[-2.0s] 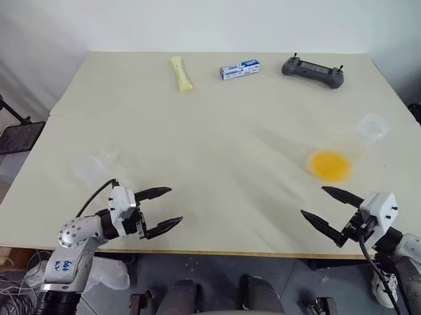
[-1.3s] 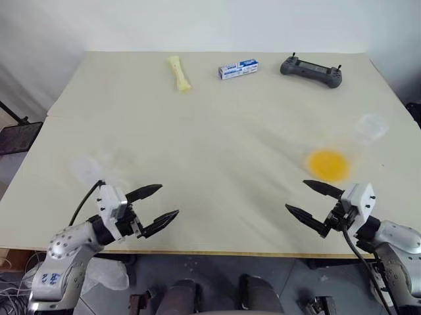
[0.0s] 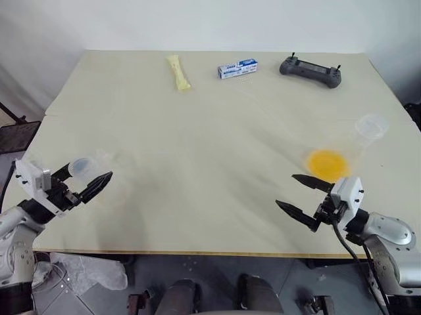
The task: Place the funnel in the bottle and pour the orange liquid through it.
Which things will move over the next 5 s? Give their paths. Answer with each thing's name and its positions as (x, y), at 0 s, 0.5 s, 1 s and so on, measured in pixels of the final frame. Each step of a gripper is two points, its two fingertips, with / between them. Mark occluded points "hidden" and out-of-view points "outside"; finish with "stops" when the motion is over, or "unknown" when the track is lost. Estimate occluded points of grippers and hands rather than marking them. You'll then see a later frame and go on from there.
small translucent conical flask: (102, 180) (148, 166) (205, 148) (222, 159) (222, 159) (222, 159) (222, 159) (222, 159) (222, 159) (222, 159) (227, 157)
left gripper: (87, 161)/(112, 172) (145, 145)/(159, 159) (213, 126)/(219, 145) (232, 138)/(237, 161) (218, 131)/(226, 159) (136, 136)/(151, 158) (91, 169)/(115, 182) (51, 196)/(82, 199) (72, 182)/(100, 180) (99, 168)/(122, 161) (101, 160)/(123, 152)
right gripper: (291, 175)/(275, 200) (297, 177)/(279, 203) (301, 179)/(282, 205) (302, 184)/(282, 209) (303, 178)/(281, 202) (302, 177)/(285, 203) (294, 178)/(285, 211) (285, 179)/(285, 219) (284, 178)/(283, 216) stops

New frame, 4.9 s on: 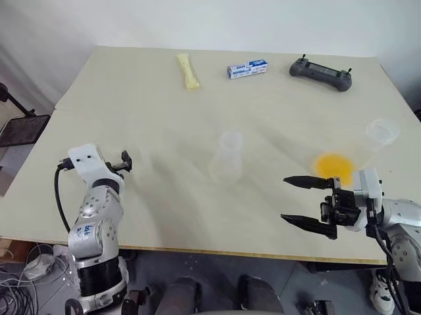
clear funnel: (111, 160) (111, 161) (120, 159) (153, 149) (187, 138) (202, 135) (208, 132) (214, 128) (220, 127) (226, 127) (231, 128)
left gripper: (100, 159)/(125, 151) (104, 161)/(113, 156) (109, 158)/(115, 154) (146, 145)/(150, 143) (184, 132)/(186, 133) (198, 129)/(199, 132) (204, 125)/(205, 128) (210, 120)/(211, 124) (216, 117)/(217, 122) (222, 118)/(224, 123) (227, 123)/(228, 128)
right gripper: (283, 180)/(280, 215) (284, 179)/(280, 214) (285, 178)/(280, 213) (289, 176)/(280, 210) (294, 175)/(281, 208) (295, 174)/(279, 206) (293, 173)/(276, 206) (290, 172)/(273, 205) (288, 173)/(271, 205) (287, 175)/(270, 207) (287, 177)/(269, 209)

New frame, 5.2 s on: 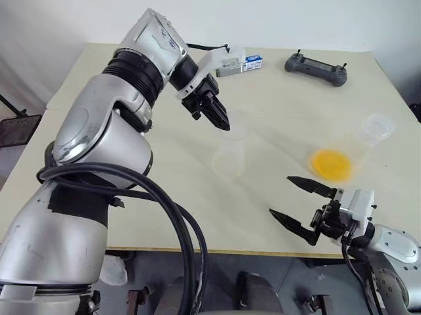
large clear conical flask: (345, 150) (345, 150) (345, 150) (345, 150) (345, 150) (344, 149) (343, 148) (337, 144) (315, 124) (301, 100) (293, 84)
left gripper: (228, 125)/(230, 130) (226, 92)/(234, 110) (211, 105)/(218, 127) (196, 130)/(201, 157) (184, 152)/(186, 184) (181, 152)/(183, 184) (178, 152)/(180, 183) (177, 150)/(179, 182) (181, 145)/(184, 175) (185, 141)/(187, 171) (188, 140)/(190, 169)
right gripper: (287, 177)/(269, 209) (288, 176)/(270, 207) (317, 176)/(292, 200) (353, 177)/(319, 192) (383, 169)/(341, 177) (377, 152)/(342, 159) (372, 136)/(342, 141) (360, 117)/(335, 124) (319, 94)/(295, 112) (280, 82)/(265, 109) (260, 79)/(255, 111)

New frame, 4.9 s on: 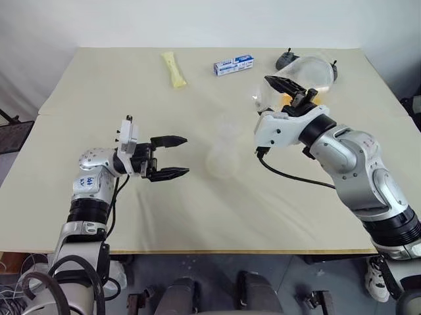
large clear conical flask: (295, 85) (282, 79) (277, 77) (276, 77) (277, 73) (275, 70) (274, 67) (274, 69) (275, 66) (277, 67) (280, 67)
left gripper: (187, 140)/(190, 169) (188, 140)/(190, 170) (188, 140)/(190, 170) (188, 140)/(190, 169) (188, 140)/(190, 169) (186, 138)/(189, 168) (184, 133)/(187, 163) (182, 130)/(185, 160) stops
right gripper: (264, 77)/(258, 109) (245, 87)/(245, 117) (239, 91)/(242, 118) (239, 93)/(243, 119) (240, 91)/(243, 118) (237, 90)/(242, 117) (236, 88)/(242, 116) (237, 91)/(243, 117) (237, 89)/(244, 115) (240, 85)/(245, 112) (243, 81)/(245, 109)

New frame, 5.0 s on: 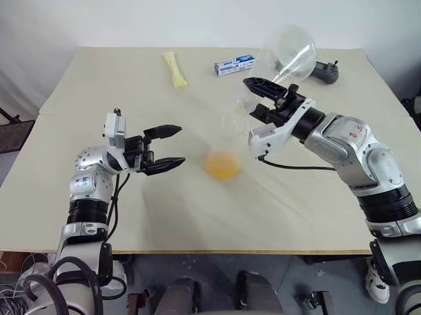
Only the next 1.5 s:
large clear conical flask: (280, 67) (299, 100) (327, 127) (324, 133)
right gripper: (243, 81)/(245, 109) (303, 68)/(282, 86) (360, 100)/(334, 102) (366, 105)/(332, 107)

